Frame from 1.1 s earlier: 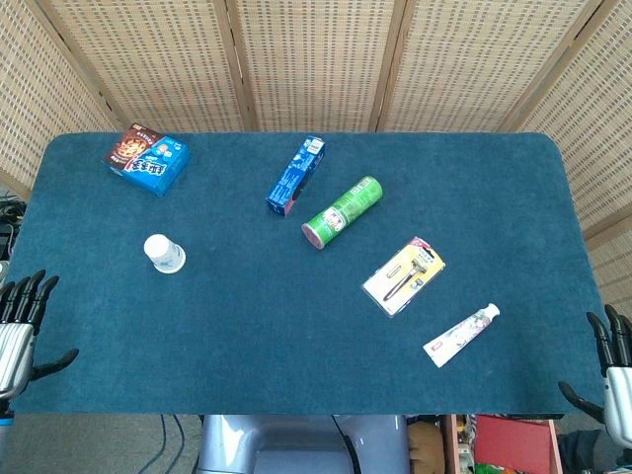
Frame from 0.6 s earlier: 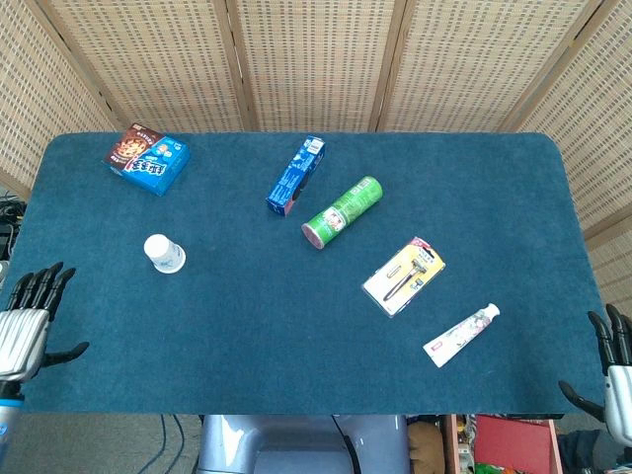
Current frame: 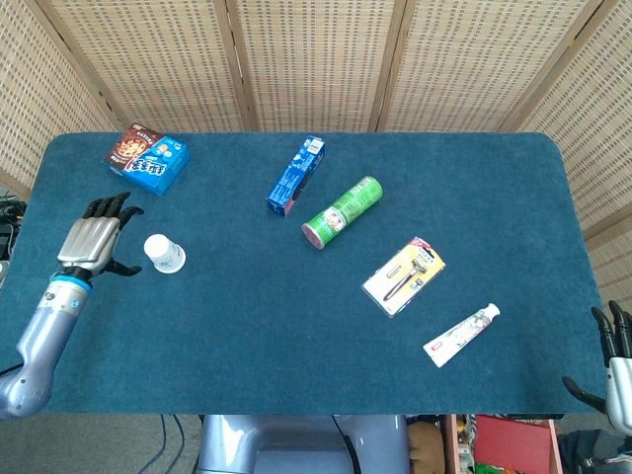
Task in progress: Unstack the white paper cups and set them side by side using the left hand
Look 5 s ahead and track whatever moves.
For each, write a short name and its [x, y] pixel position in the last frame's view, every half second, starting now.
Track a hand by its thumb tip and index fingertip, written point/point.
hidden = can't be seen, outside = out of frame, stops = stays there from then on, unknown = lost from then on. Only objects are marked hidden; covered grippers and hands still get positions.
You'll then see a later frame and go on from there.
white paper cup: [164, 254] [164, 254] [164, 254] [164, 254] [164, 253] [159, 245] [152, 248] [150, 239] [160, 230] [190, 232] [200, 238]
white paper cup: [166, 255] [166, 255] [166, 255] [166, 255] [166, 254] [161, 246] [154, 249] [171, 234] [168, 242] stops
left robot hand: [140, 269]/[143, 211] [150, 267]/[152, 224] [153, 265]/[154, 227] [156, 262]/[157, 231] [157, 261]/[157, 232] [151, 253]/[150, 224] [142, 257]/[142, 226] [140, 248]/[139, 219] [149, 241]/[149, 210] [180, 240]/[178, 211] [188, 243]/[187, 212]

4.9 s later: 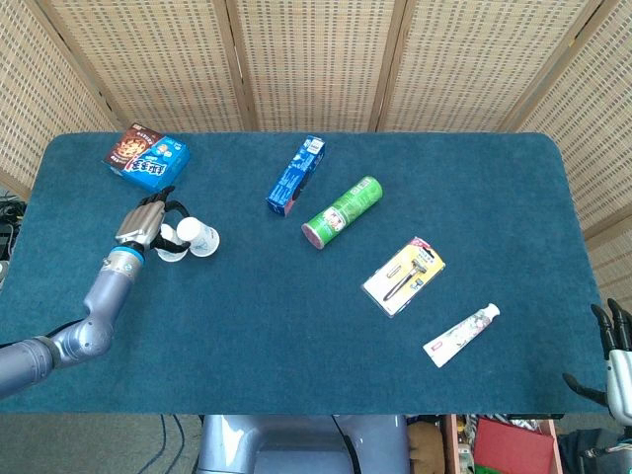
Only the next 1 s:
left robot hand: [189, 244]/[188, 216] [187, 240]/[181, 183] [97, 296]/[76, 221]

